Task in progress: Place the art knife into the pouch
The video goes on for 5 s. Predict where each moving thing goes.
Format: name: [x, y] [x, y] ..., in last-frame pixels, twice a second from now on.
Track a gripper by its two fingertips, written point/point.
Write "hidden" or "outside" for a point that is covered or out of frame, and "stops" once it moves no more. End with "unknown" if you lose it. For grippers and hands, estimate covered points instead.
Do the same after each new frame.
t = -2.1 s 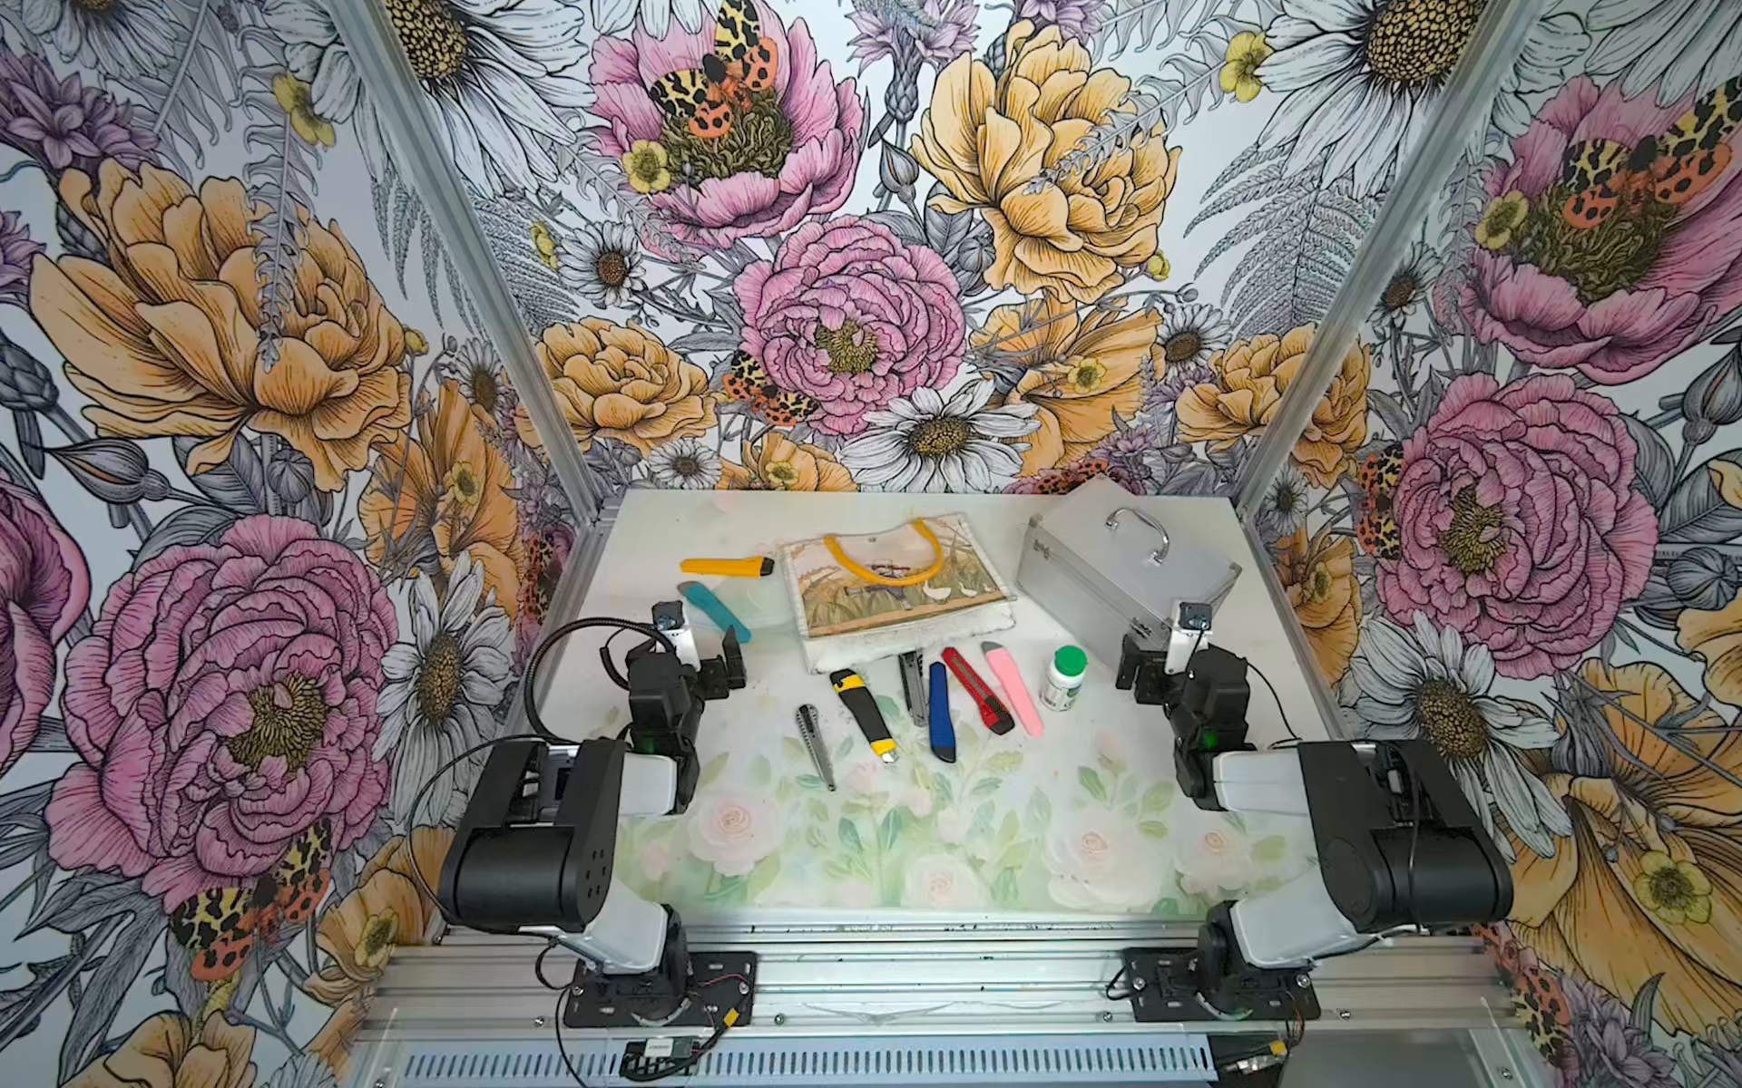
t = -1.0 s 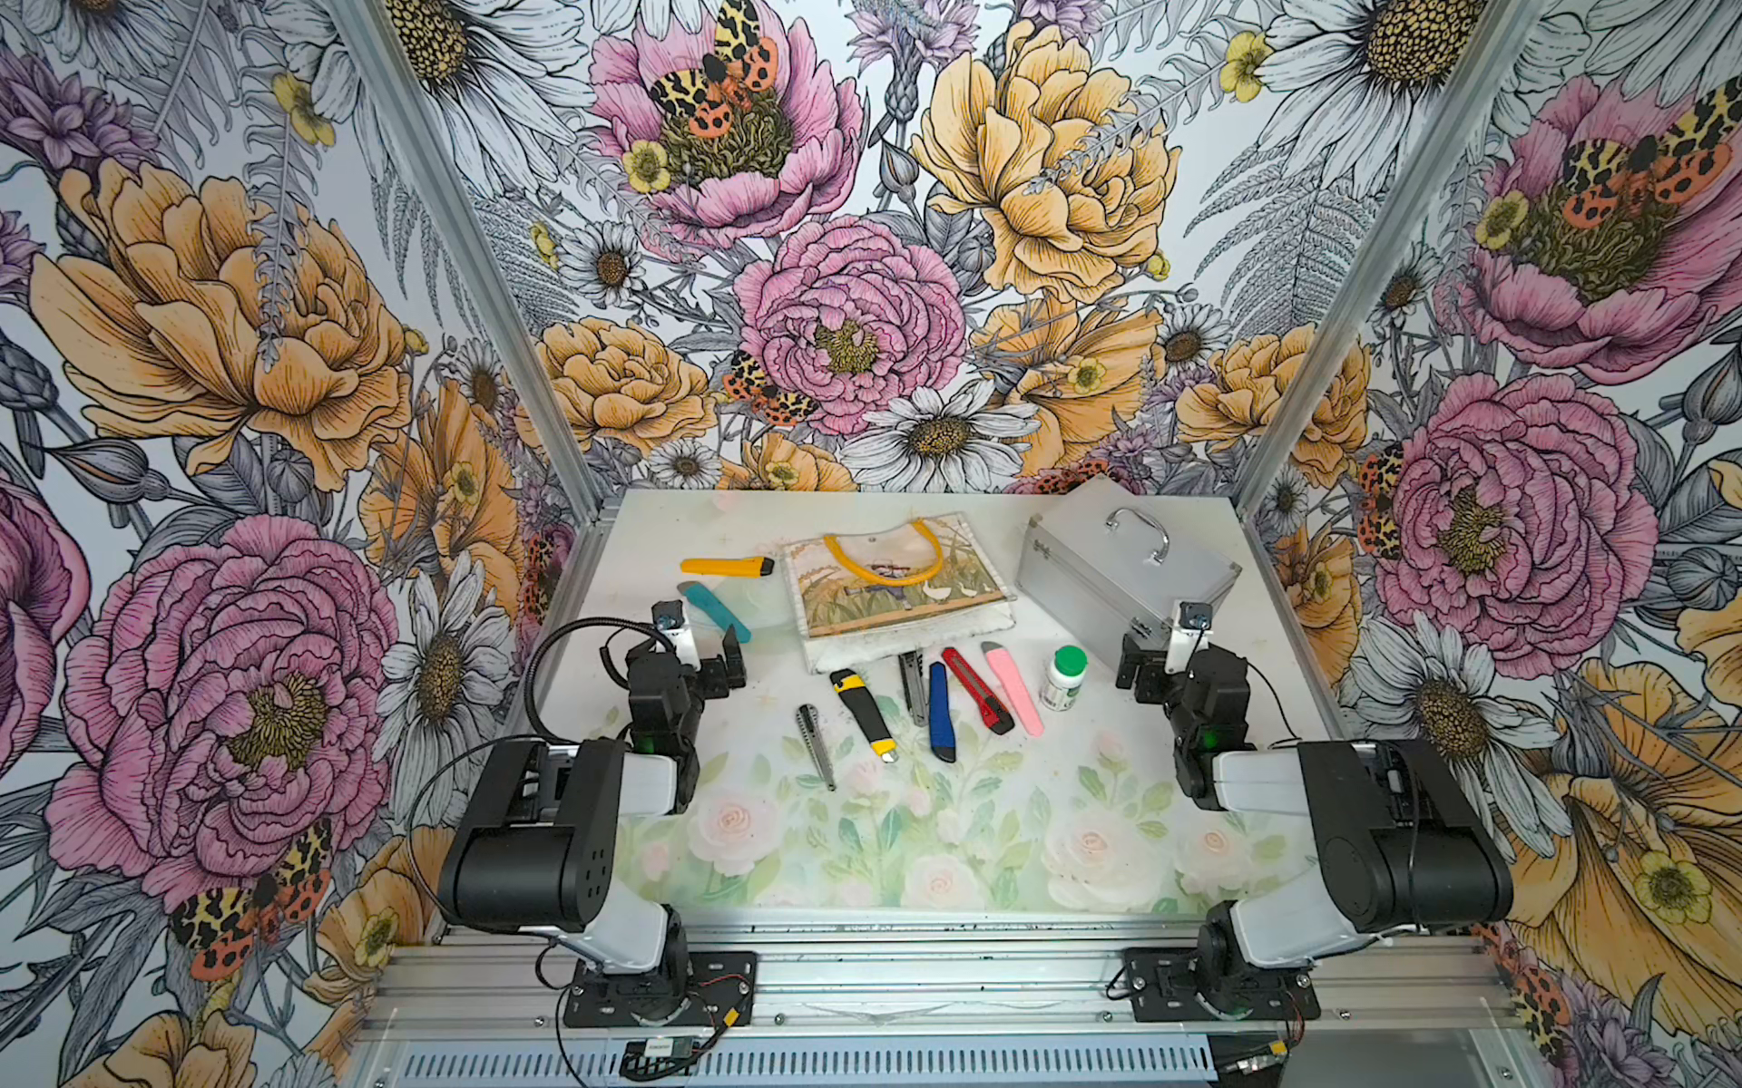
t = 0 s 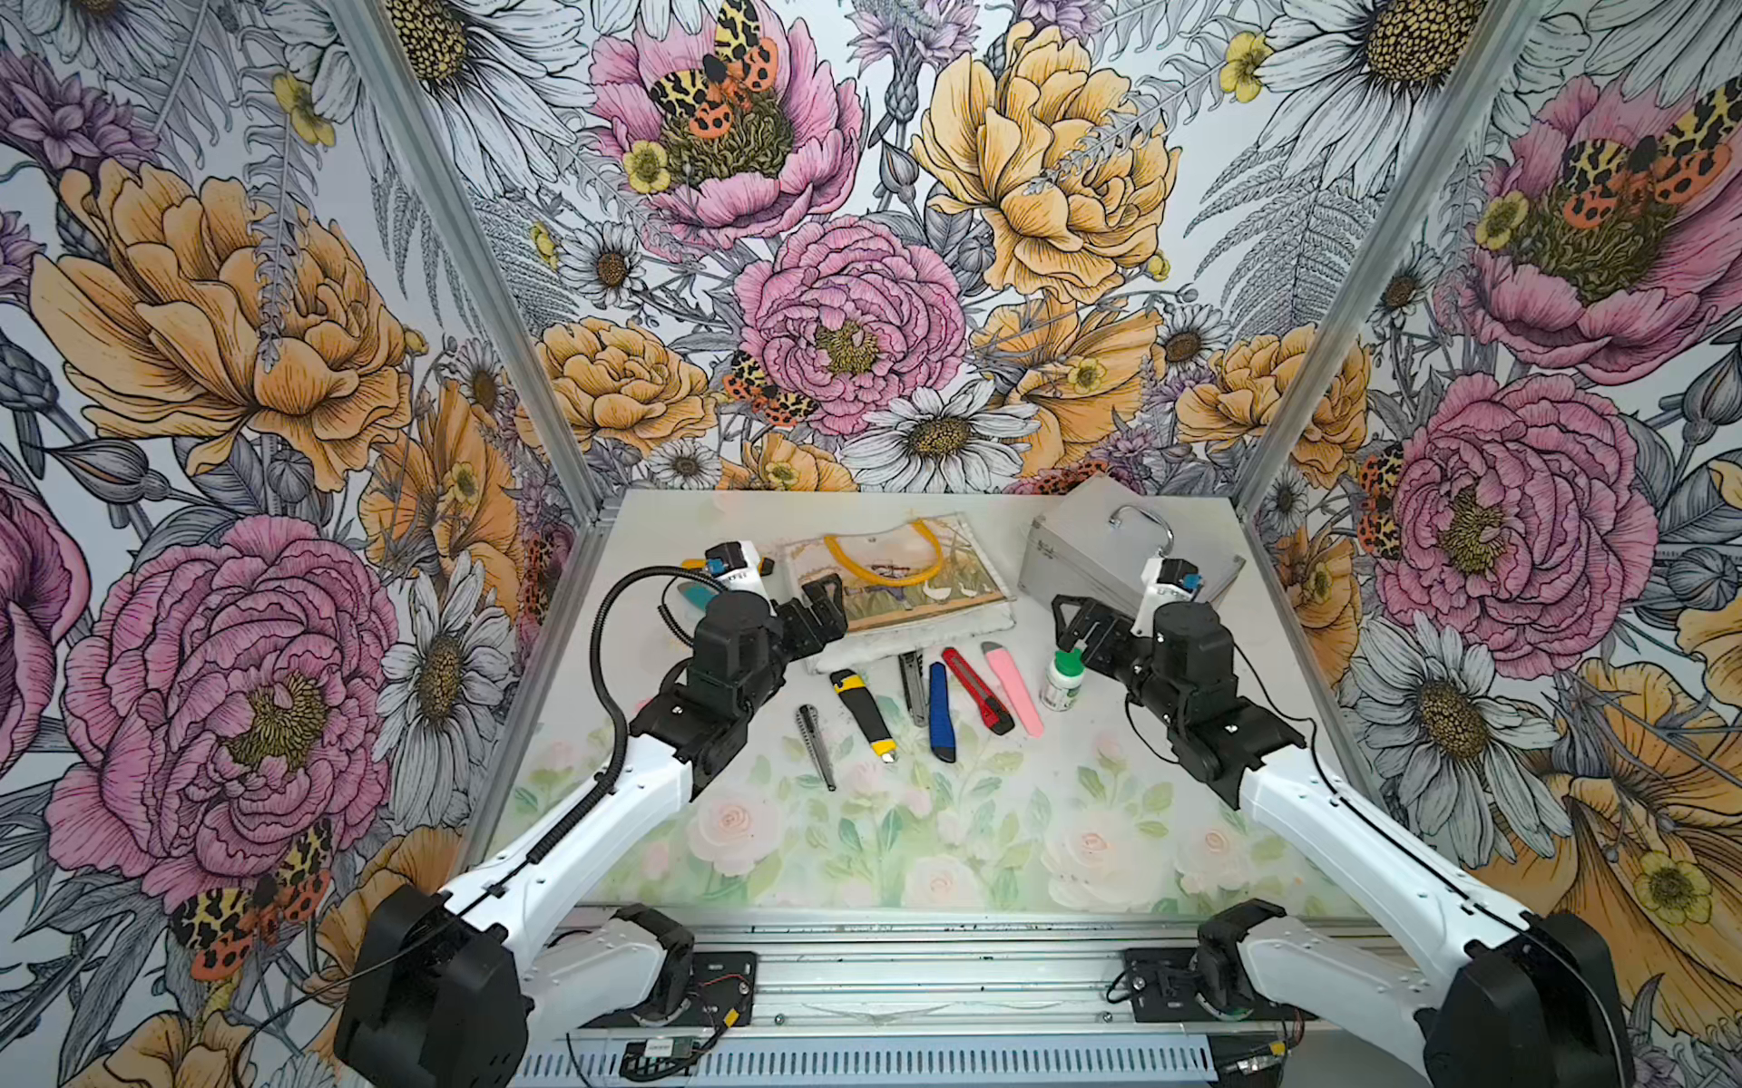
cream printed pouch with yellow handles: [896, 588] [896, 588] [896, 588] [896, 588] [896, 588] [896, 588] [898, 585] [898, 559] [933, 533] [931, 531] [904, 552]
left gripper: [781, 571]/[830, 582] [827, 582]/[874, 588] [777, 550]/[812, 548] [784, 553]/[817, 553] [787, 555]/[817, 558] [787, 555]/[817, 558] [787, 555]/[817, 558] [726, 533]/[758, 529] [639, 506]/[680, 493] [722, 509]/[747, 508] [825, 511]/[830, 520]
right gripper: [1056, 601]/[1100, 598] [983, 588]/[1023, 579] [955, 531]/[984, 521] [930, 537]/[957, 537] [923, 557]/[949, 575] [911, 567]/[932, 583] [909, 562]/[922, 574] [922, 454]/[931, 462] [947, 394]/[952, 402] stops

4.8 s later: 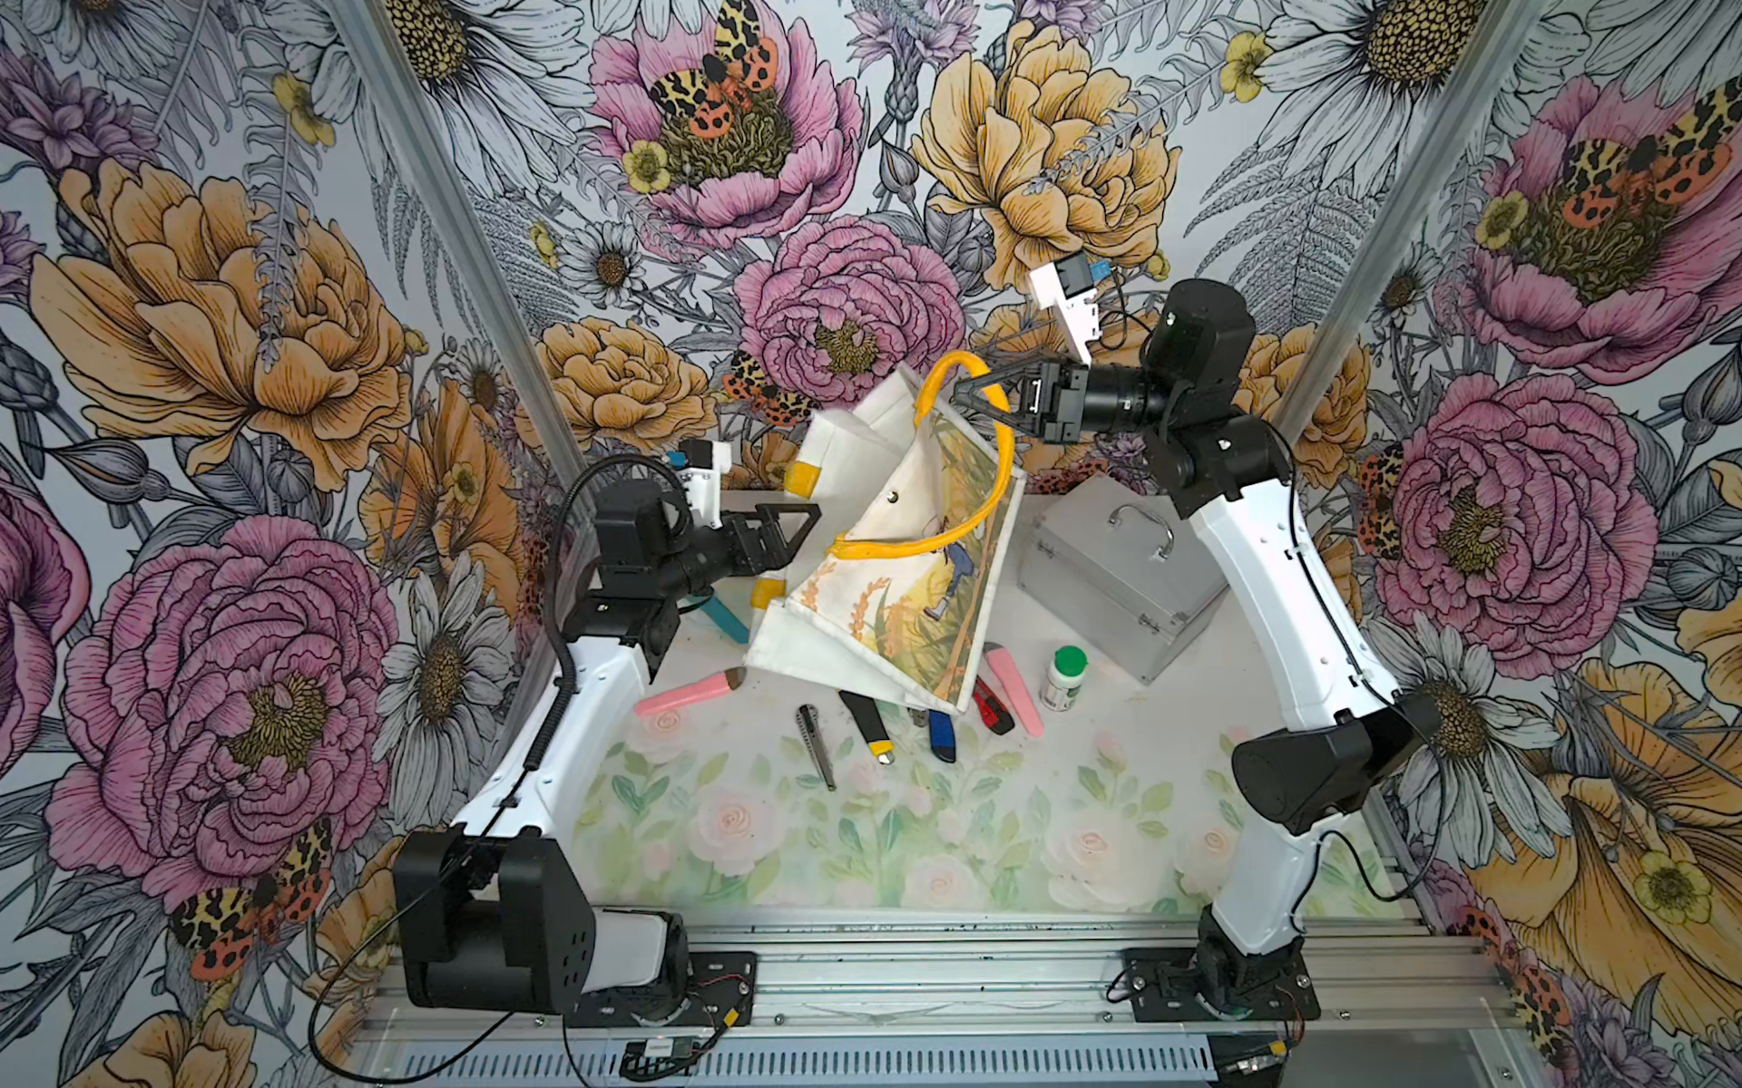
cream printed pouch with yellow handles: [887, 549] [930, 557] [958, 559] [858, 529] [826, 541] [819, 565] [819, 579] [846, 550] [863, 533] [871, 531] [888, 525]
left gripper: [814, 506]/[819, 514] [841, 520]/[846, 529] [866, 530]/[870, 540] [800, 511]/[804, 519] [758, 507]/[766, 513] [780, 487]/[788, 494] [801, 465]/[809, 473] [819, 434]/[828, 442] [830, 416]/[838, 424] [842, 409]/[850, 418] [857, 401]/[865, 409]
right gripper: [953, 389]/[958, 397] [960, 383]/[966, 391] [973, 375]/[978, 384] [1002, 420]/[1008, 428] [996, 469]/[1004, 480] [955, 529]/[974, 552] [925, 577]/[951, 610] [934, 578]/[957, 613] [931, 571]/[955, 607] [950, 575]/[971, 613] [949, 578]/[970, 620]

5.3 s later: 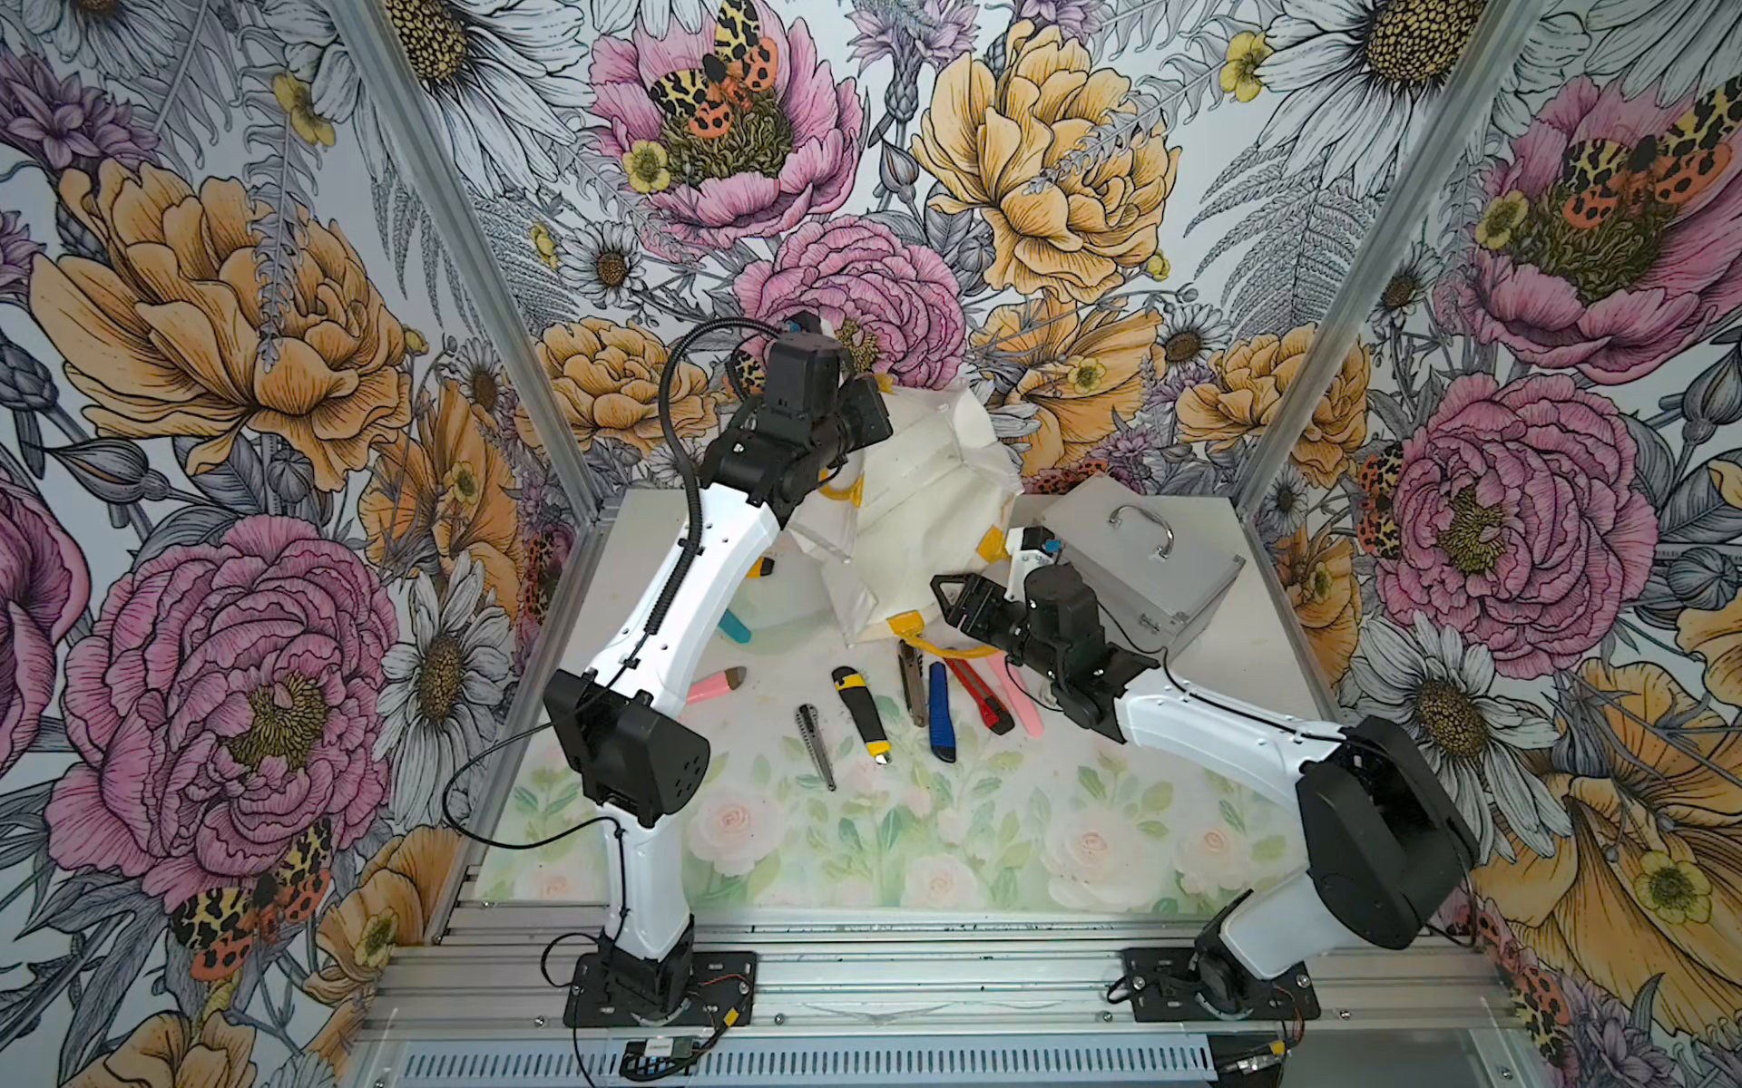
cream printed pouch with yellow handles: [906, 517] [931, 509] [920, 498] [908, 491] [900, 491] [910, 524] [920, 541] [927, 528] [937, 512] stops
left gripper: [868, 394]/[876, 403] [866, 408]/[874, 416] [844, 439]/[852, 446] [827, 468]/[836, 475] [815, 499]/[823, 504] [820, 530]/[828, 535] [826, 525]/[835, 531] [832, 501]/[840, 508] [839, 467]/[853, 490] [792, 418]/[815, 455] [820, 418]/[844, 456]
right gripper: [931, 579]/[955, 623] [983, 558]/[983, 593] [984, 533]/[983, 560] [980, 509]/[981, 527] [980, 494]/[983, 505] [995, 517]/[998, 528] [1000, 525]/[1003, 535] [1004, 508]/[1006, 519] [1008, 498]/[1013, 507] [997, 498]/[1003, 506] [984, 504]/[990, 512]

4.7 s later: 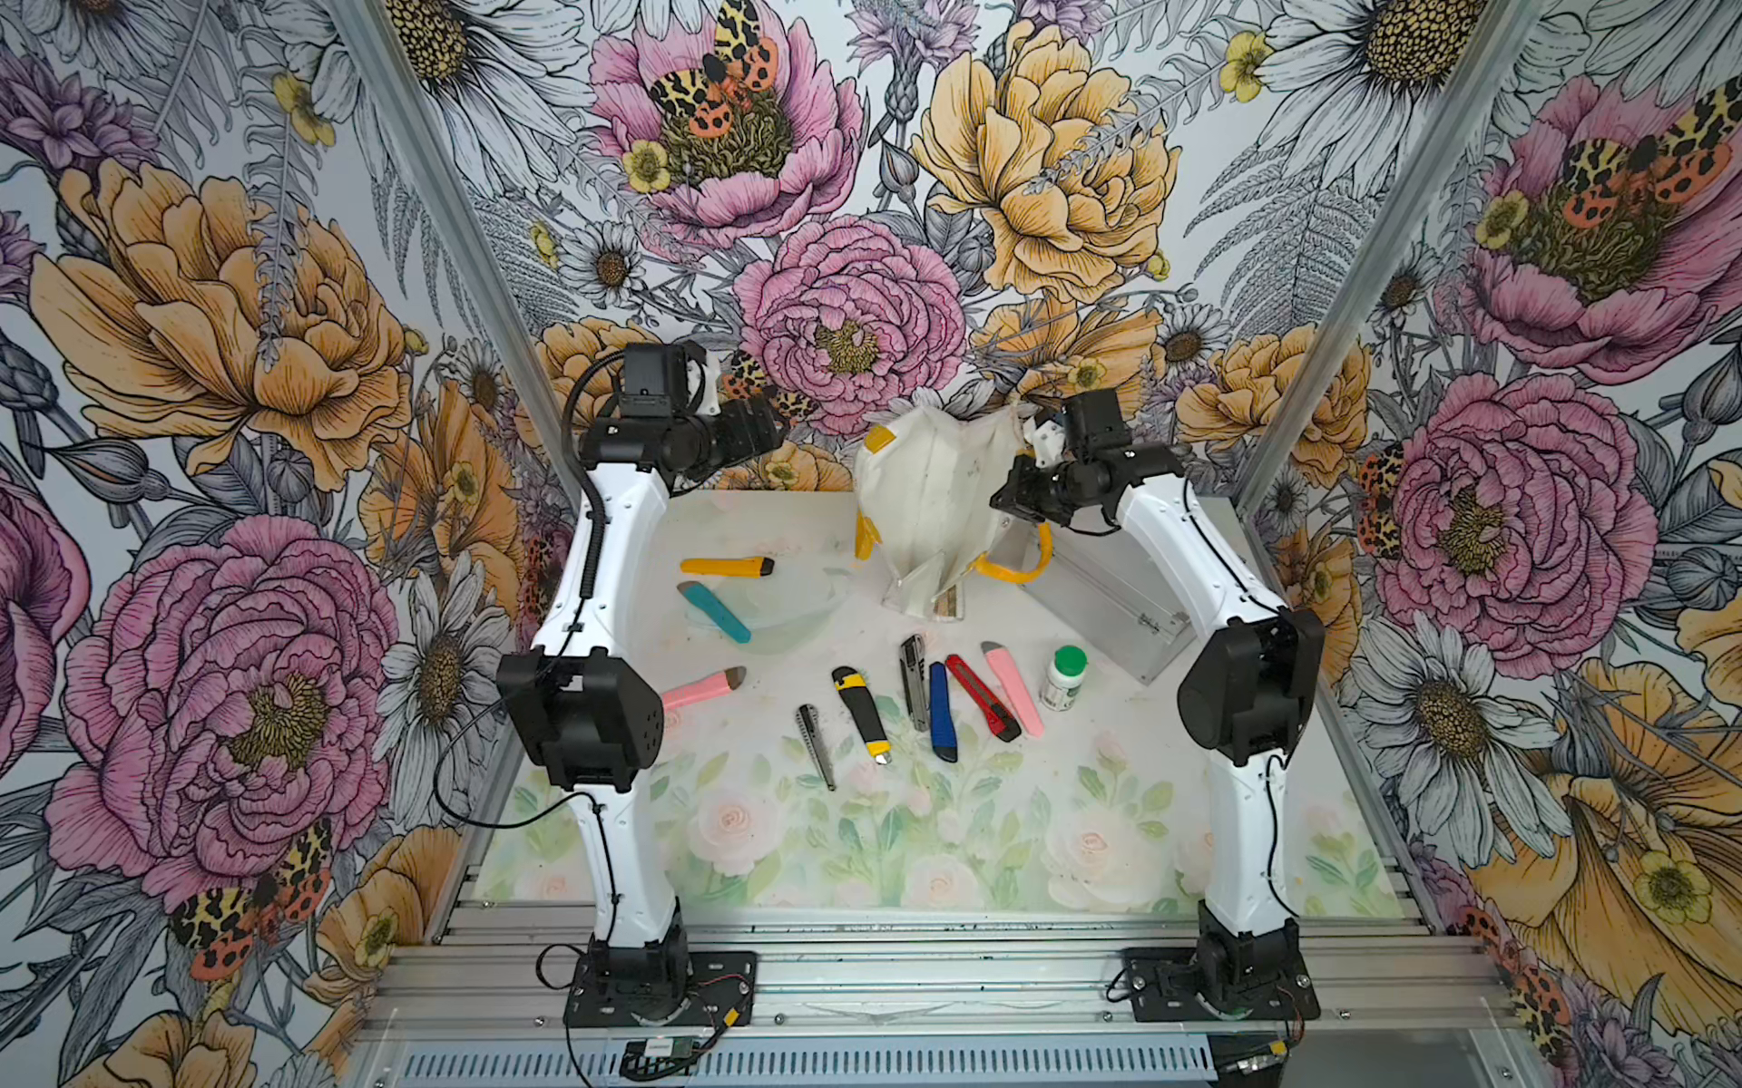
left gripper: [757, 397]/[784, 438] [863, 432]/[885, 468] [860, 476]/[876, 503] [827, 492]/[836, 500] [845, 484]/[855, 503] [862, 475]/[875, 505] [823, 506]/[847, 526] [769, 547]/[807, 550] [716, 588]/[767, 574] [701, 601]/[736, 592] [708, 582]/[732, 577]
right gripper: [991, 498]/[996, 506] [980, 509]/[985, 517] [983, 530]/[988, 536] [1010, 530]/[1015, 539] [1002, 532]/[1009, 539] [995, 533]/[1003, 539] stops

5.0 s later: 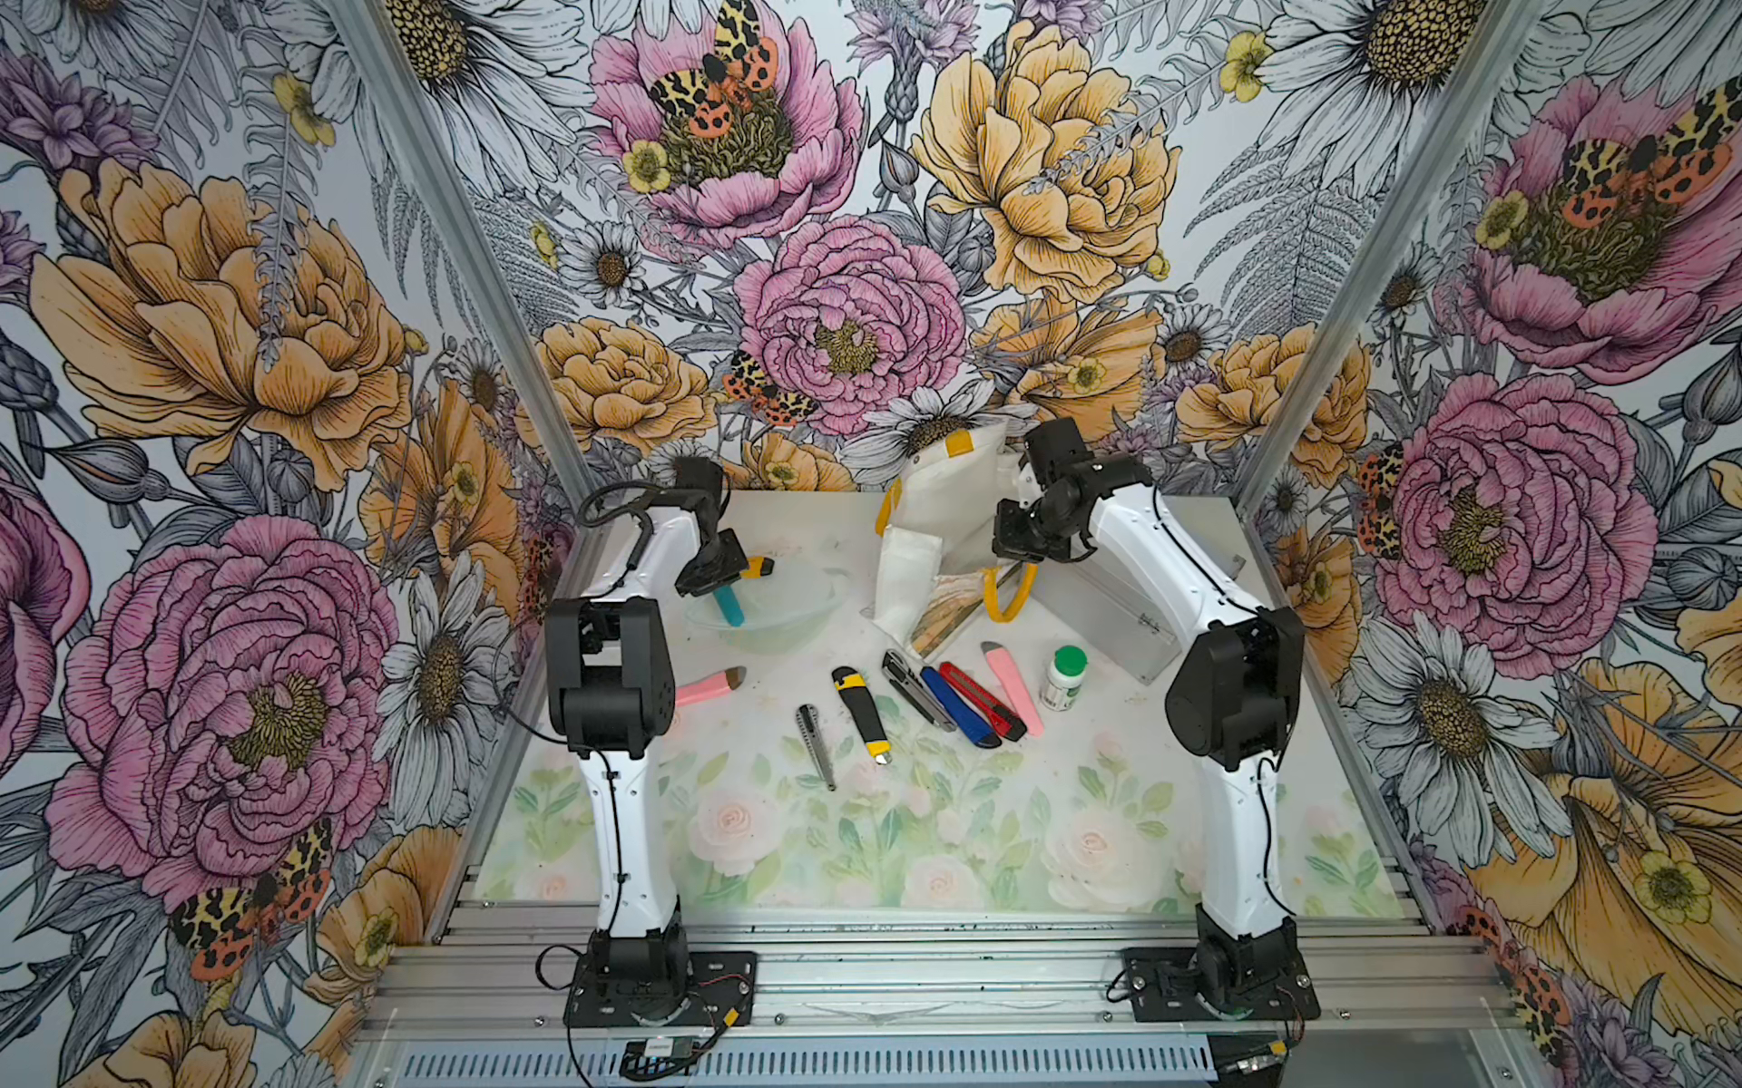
teal art knife: [721, 588] [950, 405] [964, 566] stops
pink art knife with grey tip: [691, 691] [691, 691] [691, 691] [691, 691] [691, 691] [691, 691] [702, 653] [791, 538] [879, 424] [942, 468] [961, 566]
left gripper: [708, 582]/[732, 577] [942, 411]/[961, 411] [939, 471]/[964, 471] [749, 542]/[786, 529] [667, 721]/[730, 645] [686, 718]/[735, 650] [691, 666]/[713, 639] [781, 554]/[803, 537] [871, 442]/[892, 435] [934, 468]/[955, 465] [893, 435]/[923, 432]

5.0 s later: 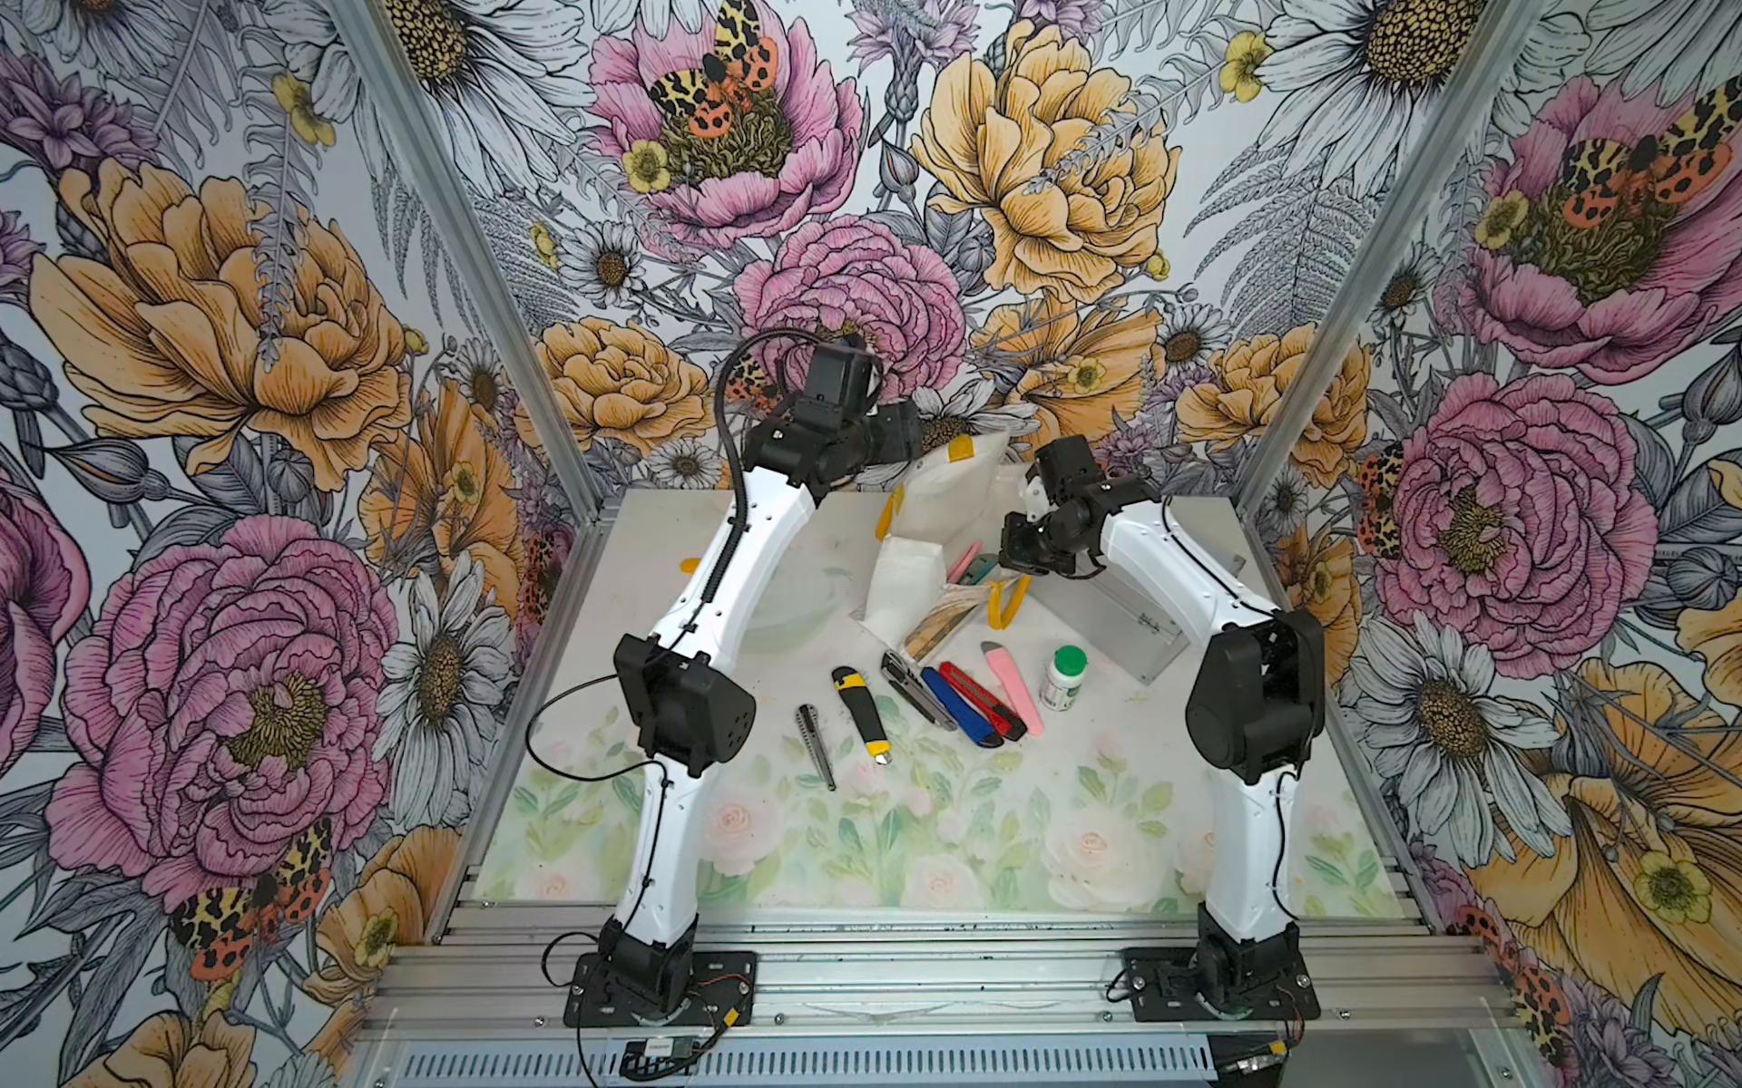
orange-yellow art knife: [727, 566] [727, 566] [727, 566] [737, 580] [749, 595] [743, 601] [845, 466] [961, 517] [950, 552] stops
left gripper: [893, 435]/[923, 432] [749, 539]/[803, 514] [719, 550]/[776, 516] [724, 579]/[783, 545] [738, 597]/[799, 580] [732, 595]/[764, 585] [836, 460]/[858, 456] [953, 479]/[977, 479] [841, 517]/[874, 514] [787, 726]/[841, 721] [804, 709]/[839, 705]

